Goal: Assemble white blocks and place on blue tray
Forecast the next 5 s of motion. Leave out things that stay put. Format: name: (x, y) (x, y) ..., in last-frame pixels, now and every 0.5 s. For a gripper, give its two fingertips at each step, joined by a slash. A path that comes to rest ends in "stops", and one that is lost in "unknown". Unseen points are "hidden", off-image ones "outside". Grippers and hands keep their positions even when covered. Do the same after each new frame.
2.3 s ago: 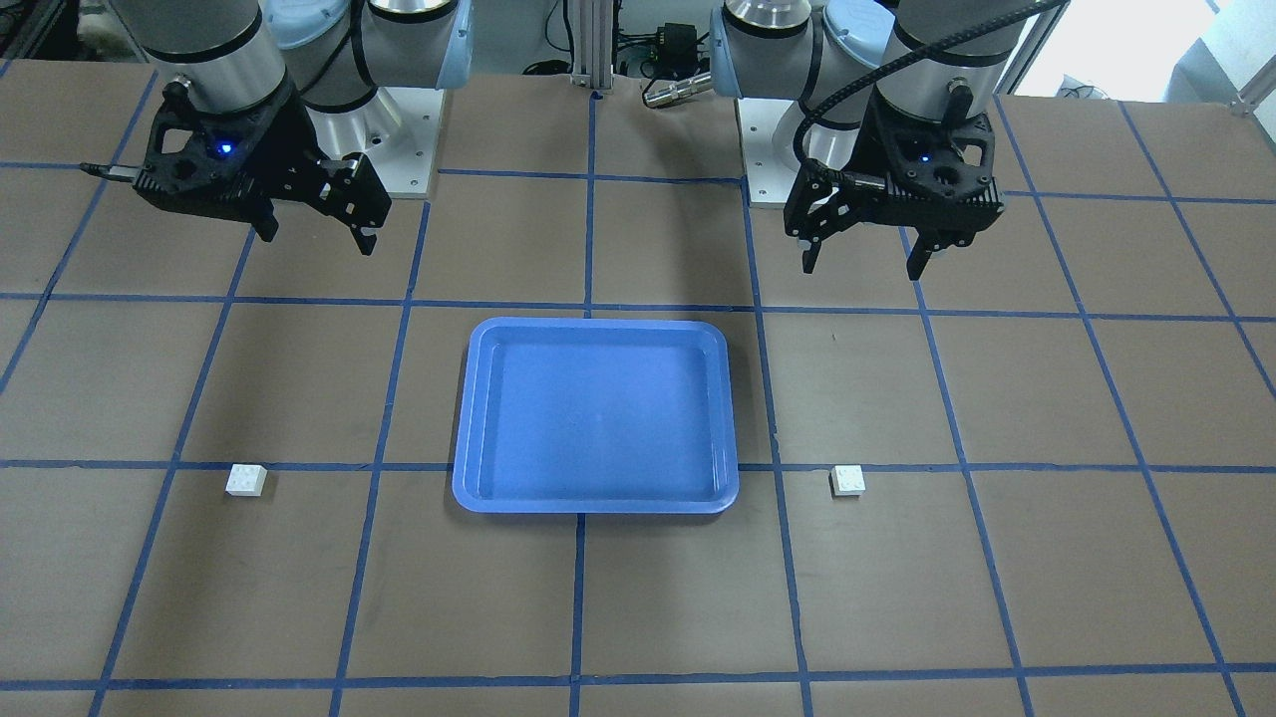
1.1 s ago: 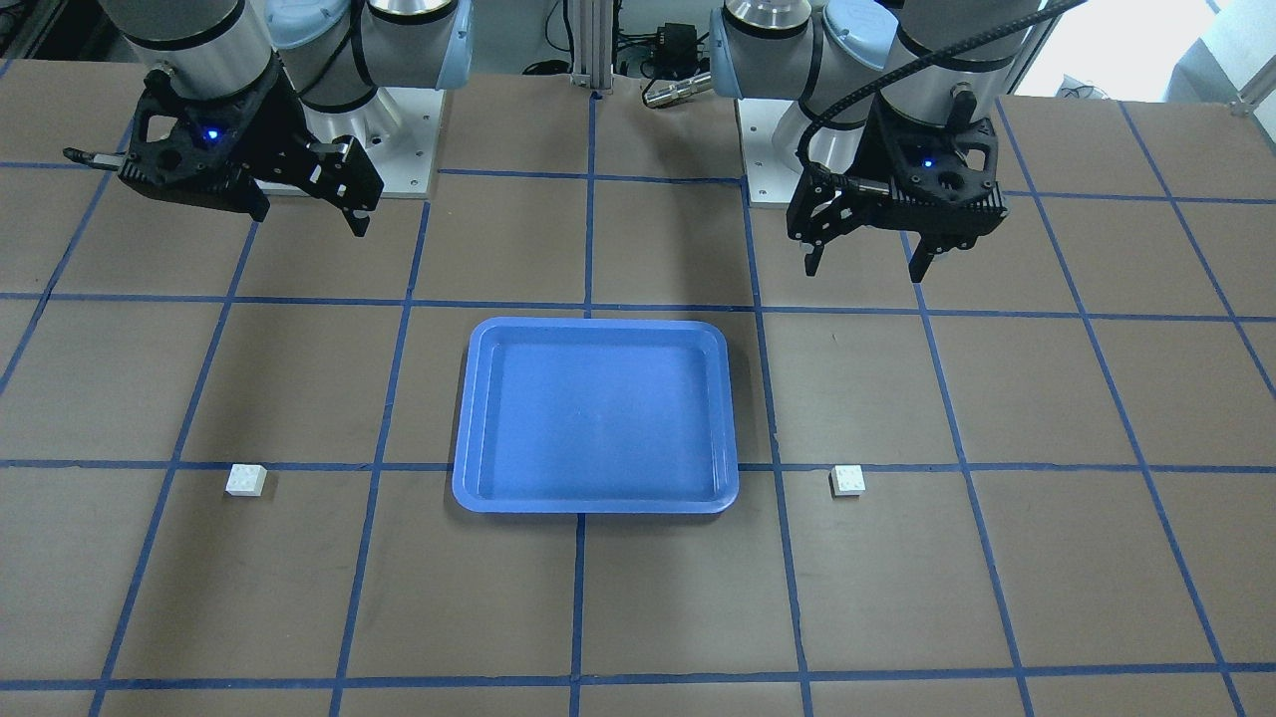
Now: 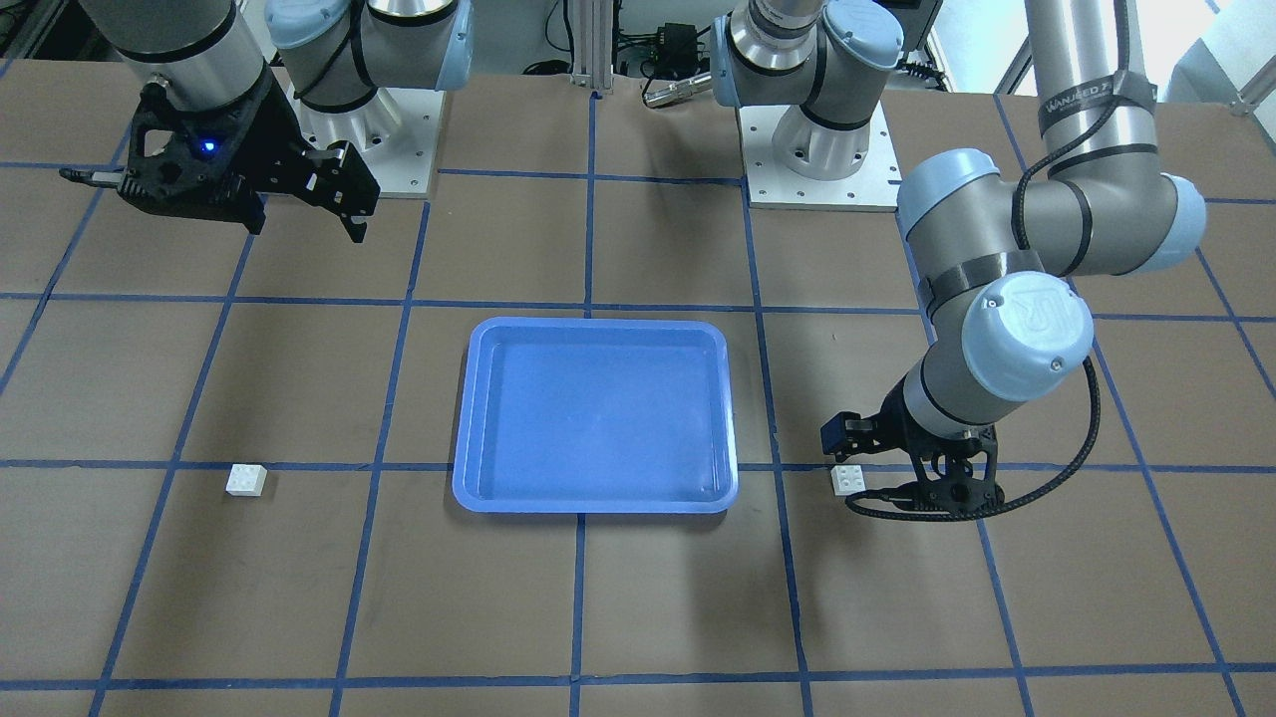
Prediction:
robot's left gripper: (918, 451)/(840, 452) (906, 468)/(835, 471) (892, 475)/(824, 478) (883, 478)/(824, 479) (862, 479)/(836, 480) (822, 467)/(794, 466) (690, 420)/(663, 420) (629, 412)/(602, 413) (611, 420)/(584, 421) (621, 418)/(576, 421) (627, 419)/(565, 424)
robot's right gripper: (356, 237)/(263, 230) (269, 269)/(172, 288) (204, 294)/(115, 343) (172, 332)/(111, 405) (166, 380)/(118, 458) (177, 416)/(142, 494) (222, 412)/(202, 486) (240, 421)/(222, 493) (240, 432)/(221, 504) stops

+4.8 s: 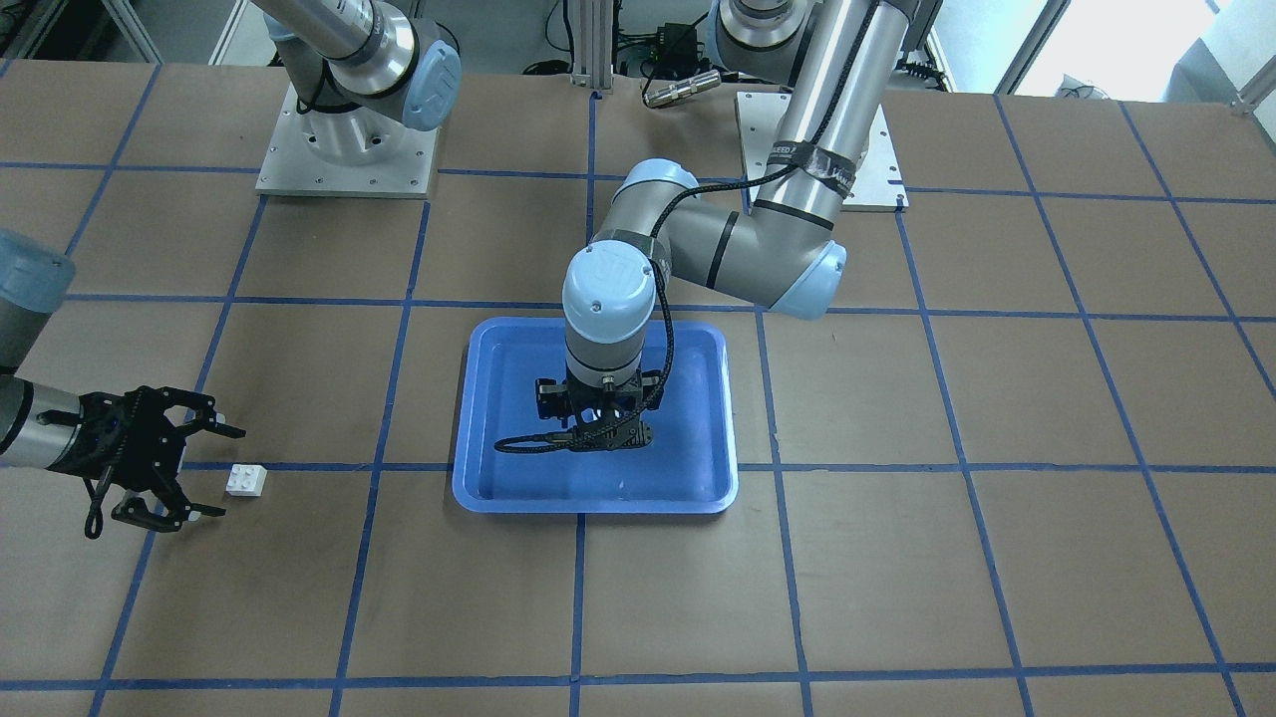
white block: (245, 480) (245, 480) (245, 480) (245, 480) (253, 473) (307, 462) (413, 449) (505, 437) (535, 428) (554, 424) (563, 422)
robot's left gripper: (627, 417)/(567, 421) (649, 427)/(582, 432) (685, 425)/(617, 428) (690, 425)/(624, 427) (678, 429)/(628, 431) (648, 431)/(648, 431) (647, 429)/(646, 429) (643, 426)/(643, 426) (642, 417)/(642, 417) stops
robot's right gripper: (244, 438)/(224, 510) (245, 438)/(226, 509) (249, 436)/(231, 507) (254, 443)/(239, 500) (257, 457)/(251, 485) (287, 441)/(280, 470) (413, 422)/(411, 452) (513, 424)/(512, 453) (546, 415)/(544, 441) (559, 408)/(557, 434) (563, 411)/(562, 436)

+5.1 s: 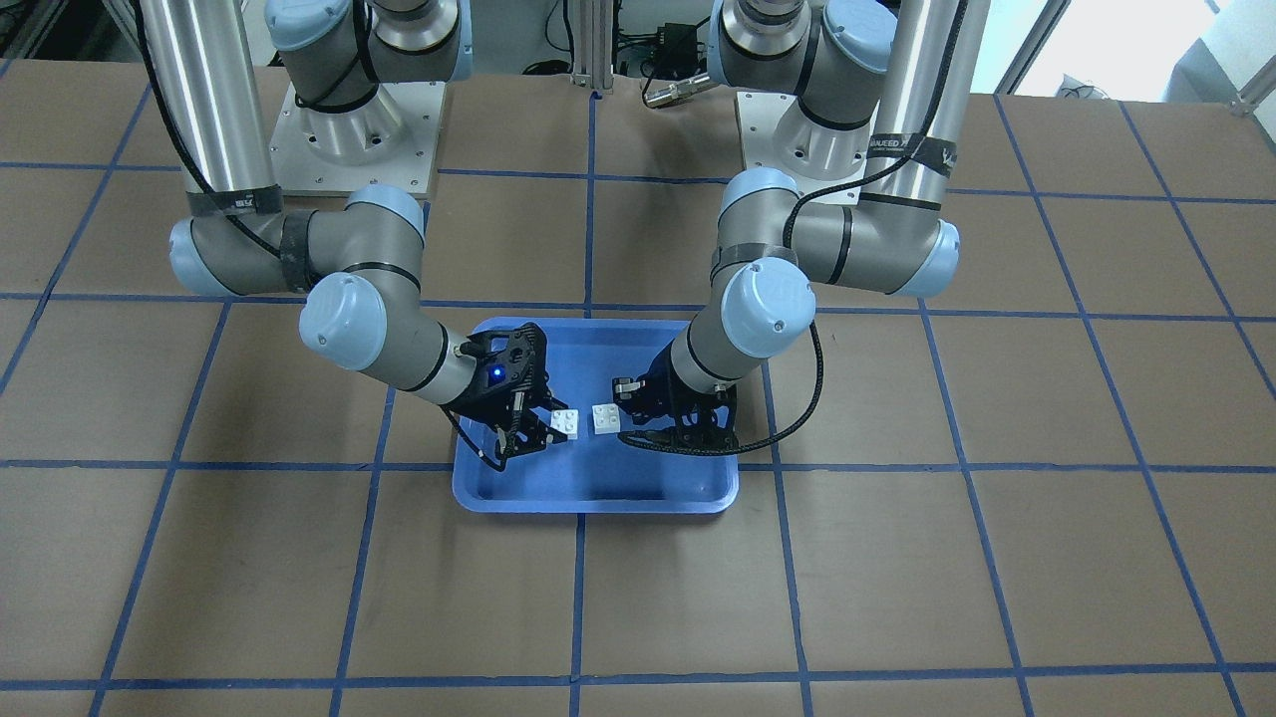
robot's left gripper: (636, 418)/(636, 418) (636, 418)/(636, 418) (636, 418)/(636, 418) (636, 417)/(636, 417) (636, 417)/(636, 417) (632, 416)/(631, 416) (623, 415)/(623, 415) (621, 415)/(621, 415) (641, 432)/(640, 432) (708, 420)/(707, 420) (799, 361)/(798, 361)
robot's right gripper: (565, 410)/(564, 435) (571, 407)/(571, 432) (574, 409)/(573, 434) (582, 404)/(581, 429) (581, 390)/(577, 439) (577, 372)/(551, 438) (520, 373)/(462, 426) (420, 345)/(337, 368) (355, 265)/(263, 258) (344, 234)/(253, 218) (342, 230)/(249, 210)

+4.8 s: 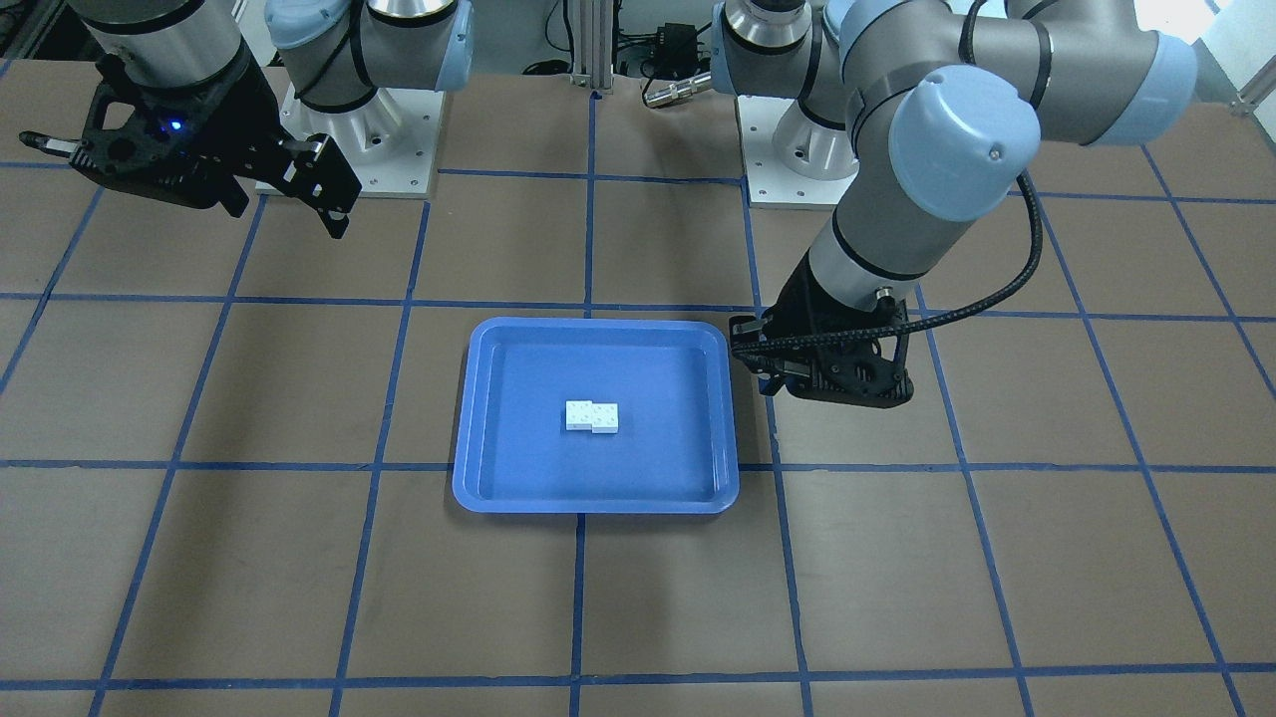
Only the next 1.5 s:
robot's left gripper: (762, 390)/(761, 390) (855, 309)/(833, 308) (914, 279)/(821, 275) (937, 267)/(840, 266)

